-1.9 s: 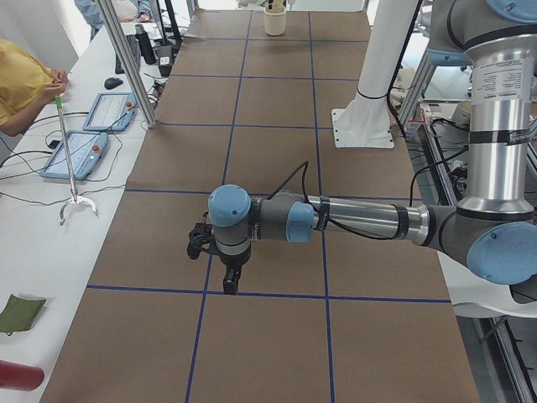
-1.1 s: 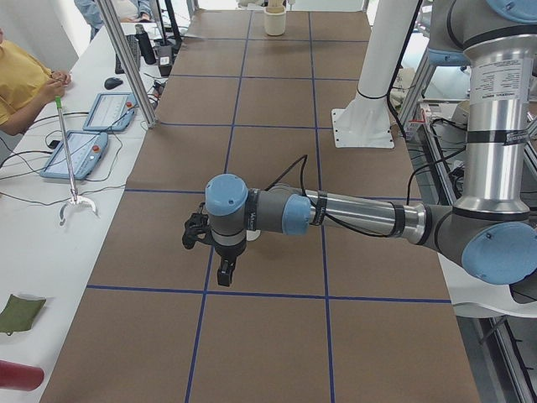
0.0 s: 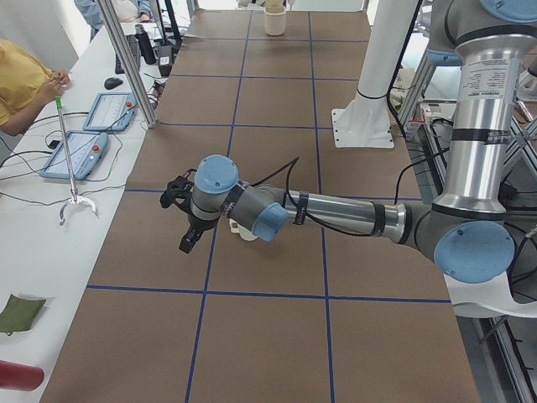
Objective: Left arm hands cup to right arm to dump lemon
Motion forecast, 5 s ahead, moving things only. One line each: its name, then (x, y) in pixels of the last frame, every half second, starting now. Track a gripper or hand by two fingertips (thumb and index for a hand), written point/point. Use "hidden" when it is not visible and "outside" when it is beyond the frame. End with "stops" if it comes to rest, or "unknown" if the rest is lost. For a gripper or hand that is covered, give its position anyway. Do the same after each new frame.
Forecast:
white cup: (248, 229) (248, 229) (248, 229) (248, 227) (250, 223) (244, 204) (229, 171) (210, 128) (205, 107) (207, 96) (210, 85)
robot's left gripper: (195, 243)/(211, 219) (224, 238)/(232, 215) (237, 243)/(243, 221) (240, 237)/(243, 225) (243, 226)/(243, 225) (244, 210)/(244, 209) (228, 172)/(228, 172) (210, 128)/(210, 127) (206, 103)/(206, 102) (205, 91)/(205, 91) (209, 83)/(208, 82)
robot's right gripper: (253, 7)/(247, 0) (251, 19)/(245, 13) (250, 20)/(245, 14) (250, 20)/(245, 14) (250, 20)/(245, 14) (247, 20)/(241, 14) (236, 31)/(227, 24) (228, 43)/(217, 31) (226, 52)/(215, 38) (230, 58)/(219, 44) (228, 70)/(217, 55)

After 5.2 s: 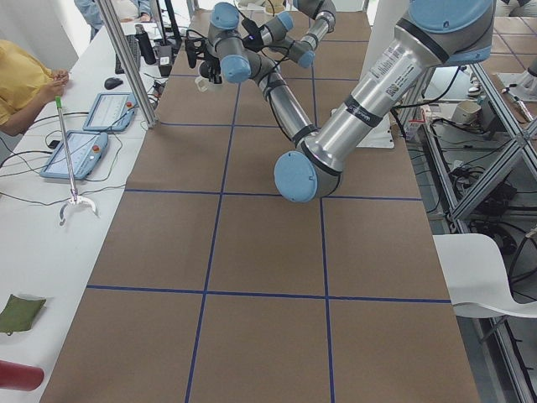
white cup: (211, 81) (215, 78) (220, 74) (220, 72) (221, 70) (222, 69) (224, 68) (226, 68) (227, 68) (227, 68) hidden
human hand on the left: (60, 80)/(66, 81) (31, 59)/(34, 57) (5, 40)/(4, 36) (29, 51)/(32, 48) (52, 62)/(58, 61) (64, 71)/(72, 73) (67, 72)/(74, 73) stops
human hand on the right: (63, 76)/(67, 80) (62, 77)/(66, 82) (60, 78)/(65, 84) (60, 75)/(65, 81) (61, 72)/(66, 78) (65, 65)/(71, 70) (67, 65)/(74, 71) stops
robot's left gripper: (211, 81)/(211, 80) (218, 76)/(218, 76) (220, 74)/(220, 73) (221, 72)/(221, 71) (221, 68)/(221, 68) (223, 68)/(223, 67) (225, 68)/(224, 67) (226, 67)/(226, 67) (228, 67)/(228, 67) (229, 69)/(228, 66) (227, 76)/(224, 59)

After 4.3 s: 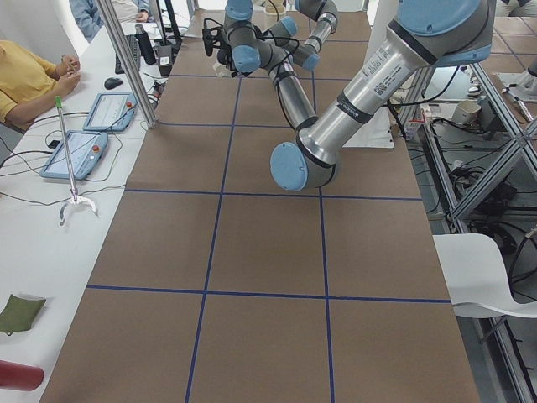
white cup: (227, 68) hidden hidden hidden hidden hidden (245, 7) hidden hidden hidden hidden
robot's left gripper: (228, 68)/(228, 66) (229, 74)/(227, 62) (219, 86)/(219, 65) (202, 122)/(208, 102) (188, 158)/(202, 141) (186, 171)/(201, 153) stops
robot's right gripper: (231, 75)/(220, 60) (230, 75)/(221, 61) (228, 72)/(220, 61) (219, 59)/(214, 49) (220, 43)/(215, 33) (234, 27)/(231, 19) (250, 13)/(247, 8) (262, 4)/(260, 1) (273, 3)/(272, 3) outside/(275, 4) outside/(277, 3)

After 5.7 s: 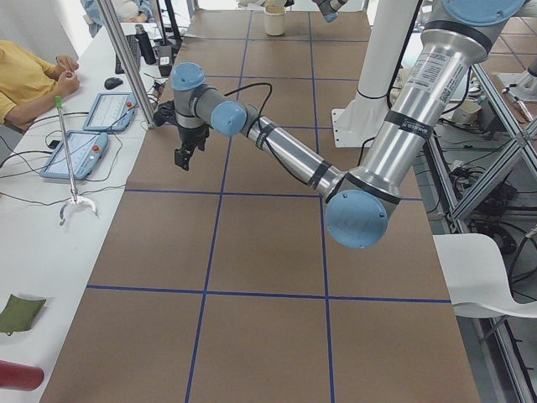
robot's right gripper: outside/(277, 4) outside/(280, 1) outside outside outside outside outside outside outside outside outside

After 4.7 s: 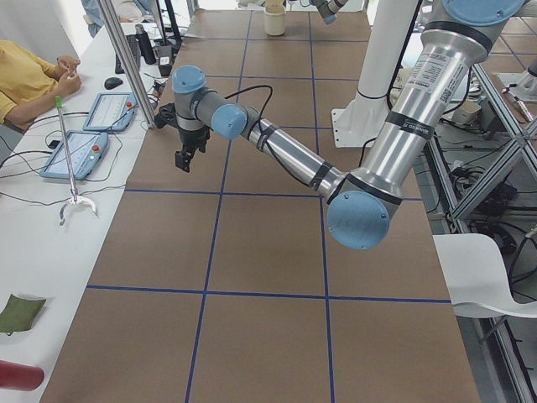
white cup: hidden hidden hidden hidden hidden hidden hidden (216, 58) (209, 68) (202, 78) (205, 83)
robot's left gripper: (187, 171)/(202, 153) (187, 172)/(202, 154) (187, 172)/(202, 155) (187, 172)/(202, 155) (188, 172)/(203, 154) (195, 165)/(206, 145) (205, 146)/(211, 126) (211, 124)/(213, 103) (205, 104)/(204, 83) (203, 94)/(200, 75) (206, 90)/(202, 71)
robot's right gripper: outside outside/(286, 4) (286, 1)/(281, 4) outside (249, 1)/outside (231, 20)/(226, 12) (225, 48)/(219, 39) (216, 72)/(212, 61) (204, 82)/(202, 69) (204, 87)/(200, 73) (209, 94)/(204, 78)

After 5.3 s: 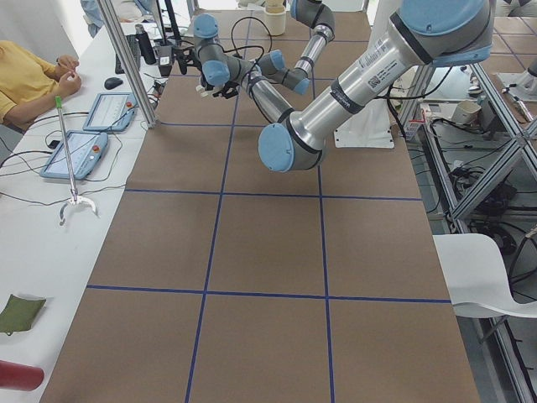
white cup: (209, 86) (209, 85) (210, 84) (210, 83) (210, 83) (210, 83) (210, 83) (210, 84) (210, 87) (209, 95) (209, 103)
robot's left gripper: (208, 91)/(204, 74) (207, 90)/(205, 79) (208, 91)/(206, 82) (209, 88)/(208, 81) (209, 88)/(208, 82) (211, 87)/(210, 84) (210, 86)/(210, 85) (210, 86)/(210, 85) (210, 86)/(210, 85) (210, 88)/(210, 88) (209, 98)/(209, 97)
robot's right gripper: (212, 94)/(207, 78) (214, 91)/(208, 75) (214, 90)/(209, 75) (214, 90)/(209, 74) (214, 90)/(209, 74) (214, 90)/(209, 74) (214, 90)/(209, 74) (218, 88)/(213, 71) (227, 89)/(221, 72) (241, 86)/(235, 69) (237, 74)/(231, 57)

